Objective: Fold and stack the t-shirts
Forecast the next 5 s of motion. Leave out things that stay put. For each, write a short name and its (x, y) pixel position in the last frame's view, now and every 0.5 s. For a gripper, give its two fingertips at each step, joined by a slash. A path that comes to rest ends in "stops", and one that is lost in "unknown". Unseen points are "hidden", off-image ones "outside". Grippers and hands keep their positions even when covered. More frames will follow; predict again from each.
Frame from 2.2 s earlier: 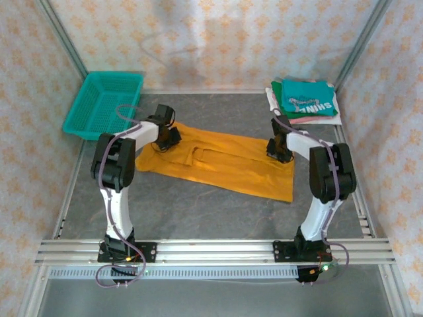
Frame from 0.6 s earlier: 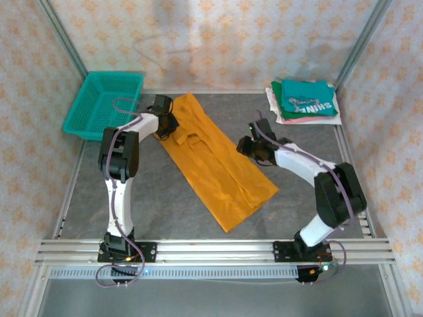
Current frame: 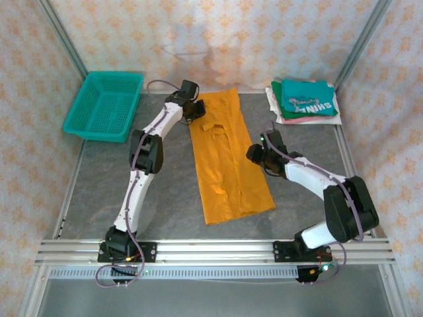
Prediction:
orange t-shirt: (228, 158) (228, 158) (227, 157) (222, 151) (210, 146) stops
robot's left gripper: (202, 112)/(202, 112) (195, 119)/(195, 119) (201, 141)/(201, 141) (197, 131)/(197, 131) (191, 130)/(191, 130) (164, 131)/(185, 129) (161, 186)/(175, 183) (168, 196)/(179, 193) (177, 203)/(185, 201) (179, 202)/(179, 202) (179, 202)/(179, 202)
robot's right gripper: (248, 154)/(255, 155) (244, 150)/(251, 151) (241, 152)/(246, 153) (247, 147)/(252, 147) (249, 140)/(255, 142) (243, 154)/(255, 155) (239, 187)/(249, 188) (236, 189)/(246, 190) (236, 189)/(245, 191) (238, 193)/(248, 195) (230, 200)/(239, 202)

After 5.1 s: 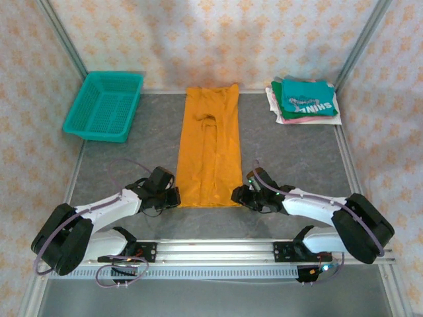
orange t-shirt: (210, 149) (210, 149) (211, 158) (211, 151) (210, 139) (210, 134) stops
robot's left gripper: (179, 202)/(179, 202) (179, 202)/(180, 202) (183, 215)/(183, 215) (177, 202)/(177, 202) (178, 161)/(178, 161) (181, 138)/(181, 138) (182, 131)/(182, 131) (173, 110)/(184, 108) (189, 138)/(194, 137) (193, 114)/(197, 113) (181, 116)/(186, 115)
robot's right gripper: (231, 200)/(239, 201) (237, 201)/(237, 202) (240, 212)/(240, 212) (245, 200)/(245, 200) (242, 160)/(243, 160) (240, 138)/(241, 138) (235, 128)/(235, 128) (236, 111)/(243, 113) (227, 139)/(230, 139) (221, 127)/(223, 128) (224, 124)/(226, 125)

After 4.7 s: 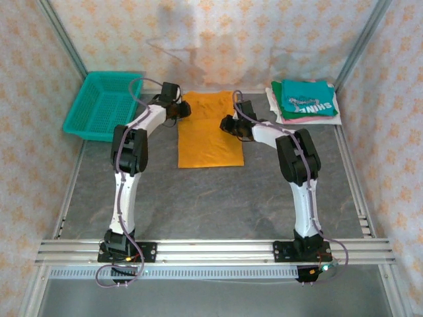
orange t-shirt: (210, 131) (210, 131) (210, 131) (210, 131) (210, 131) (210, 131) (210, 131) (210, 131) (210, 131) (211, 139) (213, 159)
robot's left gripper: (186, 111)/(189, 110) (177, 129)/(184, 128) (174, 166)/(183, 163) (178, 171)/(187, 168) (180, 169)/(187, 167) (181, 168)/(182, 168) (183, 166)/(183, 166) (186, 160)/(186, 160) (186, 160)/(186, 160) (183, 164)/(183, 164) (179, 192)/(179, 192)
robot's right gripper: (220, 125)/(222, 126) (228, 131)/(233, 132) (238, 155)/(243, 156) (235, 155)/(240, 155) (235, 154)/(239, 155) (237, 160)/(241, 161) (238, 163)/(243, 164) (236, 166)/(242, 168) (234, 161)/(238, 163) (238, 163)/(238, 163) (239, 191)/(239, 191)

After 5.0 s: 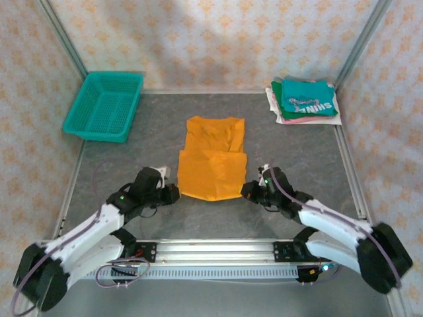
orange t-shirt: (213, 159) (219, 165) (225, 170) (229, 172) (231, 167) (225, 147) (223, 141) stops
robot's left gripper: (179, 193)/(179, 193) (179, 170)/(179, 170) (200, 202)/(207, 206) (201, 162)/(209, 163) (218, 149)/(223, 148) (216, 122)/(221, 122) (185, 139)/(200, 137) (186, 173)/(198, 172) (192, 176)/(198, 176) (192, 176)/(192, 176) (190, 177)/(190, 177)
robot's right gripper: (239, 191)/(239, 191) (251, 171)/(251, 171) (256, 176)/(256, 176) (270, 194)/(279, 198) (269, 179)/(279, 181) (263, 171)/(272, 174) (251, 165)/(261, 166) (248, 163)/(259, 164) (249, 163)/(259, 164) (252, 169)/(261, 171) (243, 177)/(249, 178)

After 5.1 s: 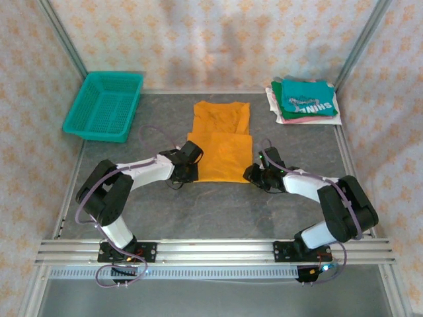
orange t-shirt: (220, 143) (215, 150) (212, 151) (210, 150) (209, 143) stops
robot's left gripper: (190, 177)/(190, 177) (184, 183)/(184, 183) (182, 192)/(182, 192) (179, 148)/(179, 148) (177, 131)/(177, 131) (166, 117)/(175, 115) (196, 137)/(203, 136) (192, 144)/(199, 143) (193, 142)/(201, 141) (190, 151)/(197, 151) (190, 150)/(198, 150)
robot's right gripper: (243, 177)/(249, 179) (245, 183)/(245, 183) (245, 188)/(245, 188) (241, 144)/(241, 144) (239, 128)/(239, 128) (235, 113)/(241, 116) (216, 134)/(219, 135) (218, 145)/(223, 147) (234, 133)/(245, 136) (227, 141)/(238, 144) (223, 143)/(226, 144)

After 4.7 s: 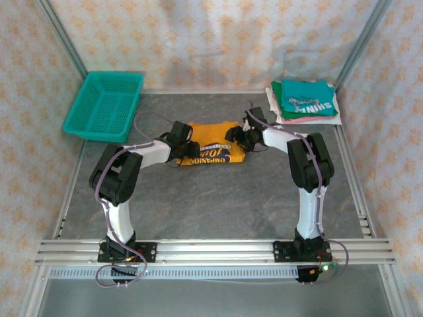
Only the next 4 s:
orange t-shirt: (211, 143) (208, 143) (245, 112) (285, 93) (306, 79) (307, 86) (307, 92) stops
robot's left gripper: (190, 151)/(197, 150) (186, 151)/(197, 150) (180, 137)/(194, 135) (179, 141)/(193, 139) (176, 144)/(190, 143) (174, 145)/(189, 143) (136, 146)/(161, 141) (112, 163)/(137, 157) (125, 149)/(149, 147)
robot's right gripper: (224, 141)/(234, 144) (225, 142)/(226, 143) (253, 101)/(254, 101) (288, 82)/(289, 81) (320, 72)/(321, 72) (320, 73)/(340, 75) (306, 96)/(327, 102) (289, 147)/(313, 150) (288, 149)/(311, 151)

